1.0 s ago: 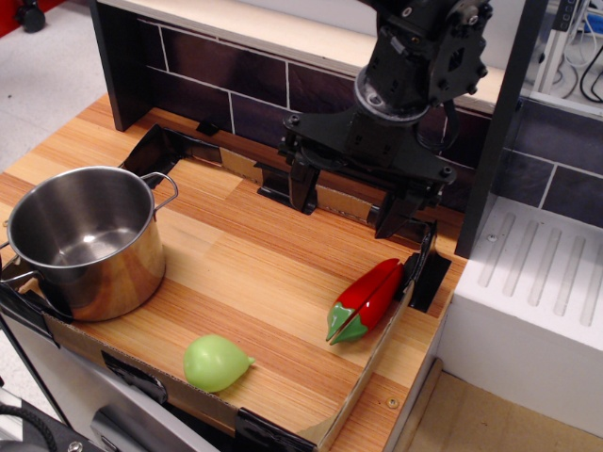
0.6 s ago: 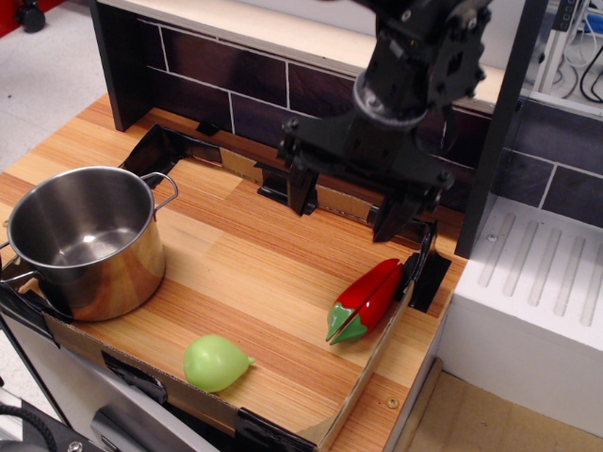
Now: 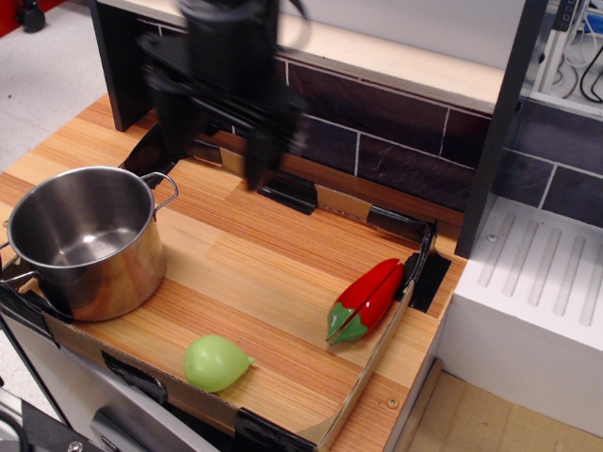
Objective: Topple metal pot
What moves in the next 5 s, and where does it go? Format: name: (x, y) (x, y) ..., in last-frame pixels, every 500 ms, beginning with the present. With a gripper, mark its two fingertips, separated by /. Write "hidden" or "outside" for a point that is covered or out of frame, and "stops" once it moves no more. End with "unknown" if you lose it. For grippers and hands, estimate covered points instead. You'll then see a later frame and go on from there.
metal pot: (88, 243) (88, 243) (88, 243) (89, 246) (114, 241) (154, 175) (179, 141) (150, 150) (147, 169) (157, 177) (170, 179)
black robot gripper: (176, 155)/(254, 186) (86, 133)/(138, 167) (59, 162)/(100, 200) (77, 183)/(100, 206) (86, 190)/(98, 203) (99, 142)/(112, 152) (122, 104)/(137, 110) (106, 101)/(121, 113) (107, 121)/(124, 139) (103, 128)/(138, 161) (91, 125)/(154, 182)

